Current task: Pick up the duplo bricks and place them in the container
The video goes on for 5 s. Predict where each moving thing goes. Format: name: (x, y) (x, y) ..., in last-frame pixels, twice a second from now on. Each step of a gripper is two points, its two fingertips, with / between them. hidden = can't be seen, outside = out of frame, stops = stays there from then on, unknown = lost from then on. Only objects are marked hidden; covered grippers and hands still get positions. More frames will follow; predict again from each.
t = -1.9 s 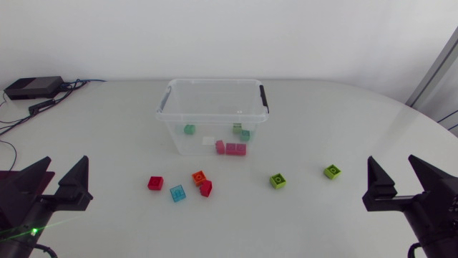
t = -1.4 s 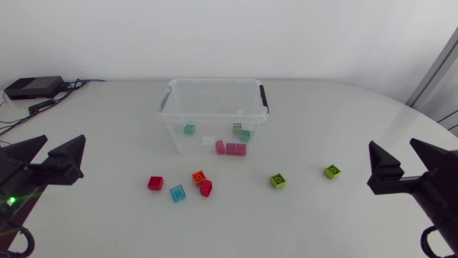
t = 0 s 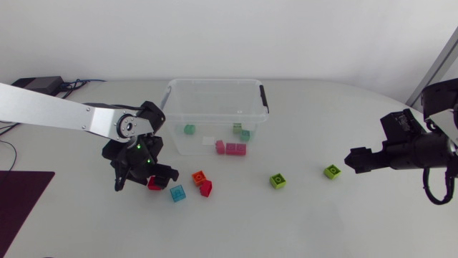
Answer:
red duplo brick: (155, 183) (154, 173) (150, 126) (166, 98) (178, 104) (188, 117) (198, 130) stops
translucent blue duplo brick: (177, 193) (177, 193) (177, 193) (177, 193) (177, 193) (177, 193) (177, 193) (177, 193) (177, 193) (179, 185) (167, 123)
lime green duplo brick: (332, 171) (332, 171) (332, 171) (333, 172) (308, 162) (278, 149) (247, 137) (239, 136) (236, 138) stops
green duplo brick: (245, 135) (245, 135) (245, 135) (245, 135) (245, 134) (244, 134) (244, 133) (236, 135) (225, 136) stops
robot's left gripper: (146, 186)/(164, 191) (150, 184)/(160, 186) (142, 130)/(153, 132) (165, 99)/(176, 100) (177, 98)/(200, 102) (148, 107)/(175, 123) (160, 171)/(177, 198) (167, 185)/(179, 211) (171, 188)/(179, 207) (174, 187)/(178, 196) (164, 131)/(172, 138)
robot's right gripper: (341, 165)/(371, 161) (336, 173)/(361, 164) (324, 178)/(344, 168) (325, 176)/(332, 172) (313, 150)/(320, 145) (273, 98)/(281, 93) (232, 98)/(246, 89) (251, 122)/(275, 103) (267, 178)/(287, 157) (273, 188)/(292, 173) (271, 186)/(289, 175)

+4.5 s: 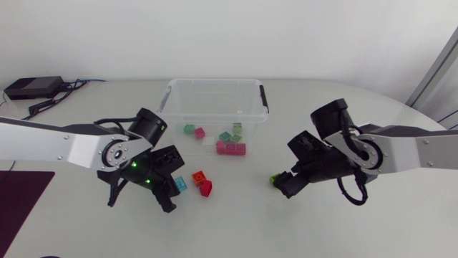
translucent blue duplo brick: (179, 185) (167, 123) (167, 90) (180, 117) (188, 133) stops
orange duplo brick: (199, 178) (199, 178) (199, 178) (199, 178) (199, 178) (199, 178) (199, 178) (198, 177) (195, 173) (170, 141) (139, 100)
lime green duplo brick: (278, 181) (278, 181) (275, 170) (261, 123) (243, 102) (216, 127) (198, 140) (198, 140) (198, 140) hidden hidden
robot's left gripper: (174, 187)/(178, 196) (164, 131)/(172, 138) (165, 94)/(176, 97) (152, 87)/(181, 95) (156, 142)/(179, 163) (177, 163)/(192, 187) (182, 173)/(194, 197) (191, 168)/(202, 189) (199, 175)/(203, 184) (156, 128)/(162, 136) (137, 102)/(146, 108)
robot's right gripper: (273, 188)/(292, 173) (271, 186)/(289, 175) (275, 185)/(282, 180) (268, 125)/(277, 119) (237, 101)/(246, 97) (227, 93)/(250, 81) (241, 150)/(263, 129) (235, 192)/(253, 166) (232, 206)/(248, 179) (206, 206)/(220, 180) (203, 199)/(216, 176)

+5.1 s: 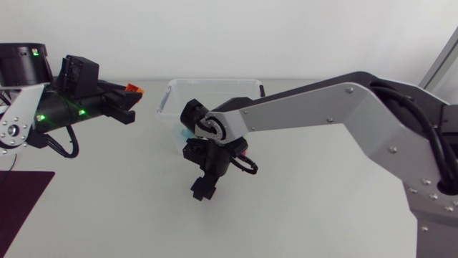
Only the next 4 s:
translucent blue duplo brick: (188, 133) (188, 133) (188, 143) (188, 148) stops
orange duplo brick: (133, 92) (150, 76) (187, 123) (186, 130) stops
red duplo brick: hidden hidden (225, 138) (223, 69) (221, 99) (218, 130) stops
robot's left gripper: (134, 94)/(143, 99) (150, 79)/(159, 82) (172, 88)/(195, 96) (126, 68)/(160, 76) (78, 83)/(117, 89) (48, 95)/(92, 100) (33, 119)/(80, 124) (33, 135)/(81, 140) (51, 154)/(93, 157)
robot's right gripper: (205, 198)/(217, 178) (211, 192)/(216, 183) (224, 146)/(231, 137) (220, 79)/(229, 73) (213, 94)/(236, 79) (273, 84)/(305, 65) (346, 106)/(390, 90) (367, 138)/(414, 127) (360, 157)/(403, 154)

